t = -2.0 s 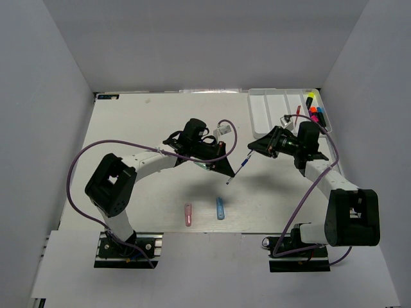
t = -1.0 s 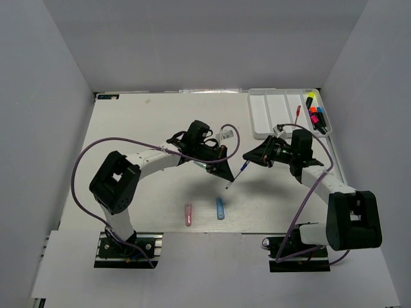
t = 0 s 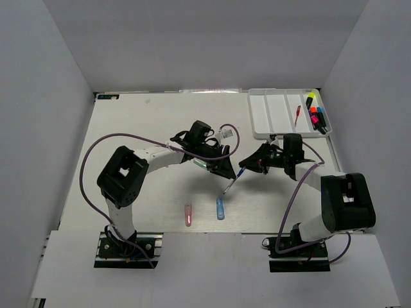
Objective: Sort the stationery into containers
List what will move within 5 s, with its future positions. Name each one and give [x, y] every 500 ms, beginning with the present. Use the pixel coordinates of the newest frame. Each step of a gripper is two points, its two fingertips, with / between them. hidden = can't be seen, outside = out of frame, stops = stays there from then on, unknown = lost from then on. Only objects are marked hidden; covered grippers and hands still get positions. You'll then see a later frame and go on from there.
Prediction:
blue pen: [234, 179] [236, 175] [237, 173] [238, 171] [238, 171] [238, 170] [238, 169] [237, 168] [235, 167] stops
robot's left gripper: [231, 178]/[236, 177] [221, 180]/[231, 181] [222, 184]/[228, 184] [225, 187]/[230, 187] [228, 189]/[232, 189] [230, 190]/[230, 190] [231, 189]/[232, 189] [231, 190]/[231, 190] [230, 188]/[231, 188] stops
robot's right gripper: [240, 163]/[240, 164] [240, 161]/[241, 161] [241, 158]/[242, 158] [241, 157]/[241, 157] [241, 156]/[241, 157] [241, 155]/[241, 156] [240, 153]/[240, 154] [237, 153]/[237, 153] [236, 150]/[236, 151] stops

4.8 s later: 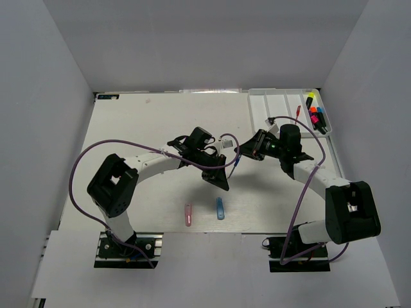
blue pen: [234, 166] [234, 166] [233, 166] [232, 162] [232, 158] [234, 152] [233, 152] [234, 151] [235, 147] [230, 139] [231, 136]
robot's left gripper: [228, 187]/[228, 187] [227, 187]/[228, 187] [227, 187]/[227, 187] [226, 184]/[227, 184] [226, 181]/[227, 181] [228, 174]/[229, 174] [227, 169]/[232, 170] [227, 163]/[234, 164] [232, 162]/[232, 162] [228, 152]/[228, 152] [233, 146]/[233, 146]
robot's right gripper: [234, 150]/[235, 150] [234, 150]/[234, 150] [233, 151]/[233, 151] [233, 147]/[233, 147] [232, 143]/[233, 144] [233, 135]/[233, 135] [234, 133]/[234, 133] [236, 132]/[236, 132] [236, 128]/[239, 132] [243, 127]/[246, 132] [232, 136]/[235, 140]

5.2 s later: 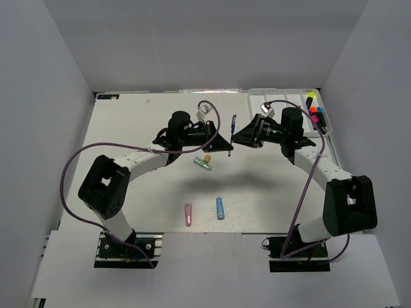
blue pen: [232, 135] [231, 137] [260, 116] [296, 108] [296, 113] [296, 118] [295, 120] [295, 120] hidden [295, 120] hidden
green correction tape: [202, 164] [202, 164] [202, 164] [202, 164] [202, 164] [202, 164] [202, 164] [203, 165] [205, 168] [208, 157] [214, 142]
robot's left gripper: [233, 148]/[233, 148] [232, 150]/[233, 150] [213, 136]/[226, 134] [194, 137]/[210, 138] [191, 142]/[207, 144] [189, 137]/[201, 146] [196, 149]/[197, 161] [199, 156]/[198, 167] [201, 171]/[200, 176] [207, 151]/[209, 155] [212, 143]/[216, 145]
robot's right gripper: [231, 137]/[233, 139] [230, 136]/[230, 136] [261, 109]/[261, 109] [300, 111]/[300, 111] [302, 106]/[303, 106] [297, 112]/[304, 111] [295, 94]/[302, 92] [281, 126]/[287, 125] [281, 127]/[286, 126] [270, 136]/[275, 138] [241, 136]/[246, 141]

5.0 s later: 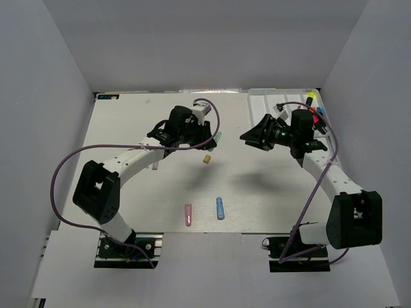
green correction tape: [215, 142] [223, 146] [227, 144] [235, 136] [279, 98] [282, 112] [283, 119] stops
robot's left gripper: [212, 143]/[216, 145] [220, 147]/[224, 149] [223, 146]/[227, 148] [219, 142]/[234, 148] [204, 146]/[220, 155] [201, 151]/[216, 160] [196, 178]/[204, 192] [216, 186]/[207, 200] [224, 204]/[213, 211] [225, 205]/[214, 211] [221, 207]/[216, 209]
robot's right gripper: [241, 136]/[246, 141] [230, 133]/[236, 139] [223, 139]/[228, 143] [235, 137]/[235, 137] [279, 94]/[280, 93] [281, 111]/[282, 110] [280, 118]/[289, 115] [281, 101]/[291, 99] [280, 126]/[288, 127] [276, 134]/[281, 135] [271, 141]/[274, 142]

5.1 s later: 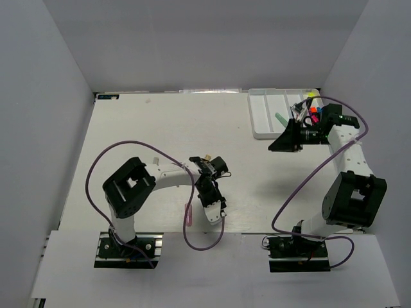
blue correction tape: hidden [229, 186] [234, 176] [238, 172] [240, 170] [274, 111] [279, 112] [274, 119] stops
robot's left gripper: [220, 207]/[215, 210] [228, 188]/[224, 191] [235, 171]/[232, 175] [237, 167]/[234, 171] [239, 155]/[230, 174] [217, 162]/[213, 184] [204, 168]/[203, 191] [192, 199]/[181, 214] [199, 201]/[184, 211] [198, 209]/[183, 216] [191, 215]/[184, 218]
robot's right gripper: [268, 148]/[271, 149] [252, 172]/[253, 173] [242, 174]/[245, 174] [236, 172]/[238, 171] [237, 172]/[238, 172] [279, 108]/[281, 108] [280, 116]/[282, 116] [276, 117]/[284, 115] [276, 105]/[285, 104] [273, 110]/[281, 109] [271, 115]/[279, 114]

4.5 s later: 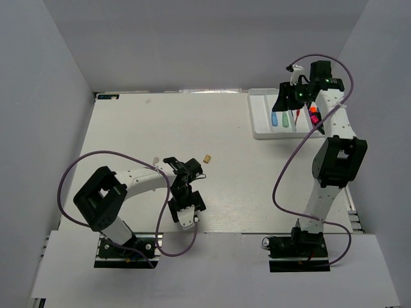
pink correction tape: hidden hidden hidden hidden [223, 150] [227, 148] [241, 135] [276, 102] [282, 113] [280, 119] [279, 120]
robot's left gripper: [198, 209]/[183, 216] [191, 215]/[184, 218] [206, 197]/[205, 202] [217, 148]/[221, 150] [223, 146]/[227, 147] [229, 142]/[233, 144] [221, 141]/[239, 146] [196, 140]/[215, 146] [186, 145]/[204, 151] [188, 157]/[203, 161] [200, 155]/[211, 159]
robot's right gripper: [273, 110]/[281, 109] [271, 115]/[279, 114] [268, 127]/[275, 126] [257, 128]/[263, 131] [237, 132]/[242, 135] [229, 137]/[234, 139] [235, 133]/[237, 133] [276, 95]/[278, 95] [281, 108]/[283, 107] [279, 115]/[285, 114] [277, 103]/[283, 102]

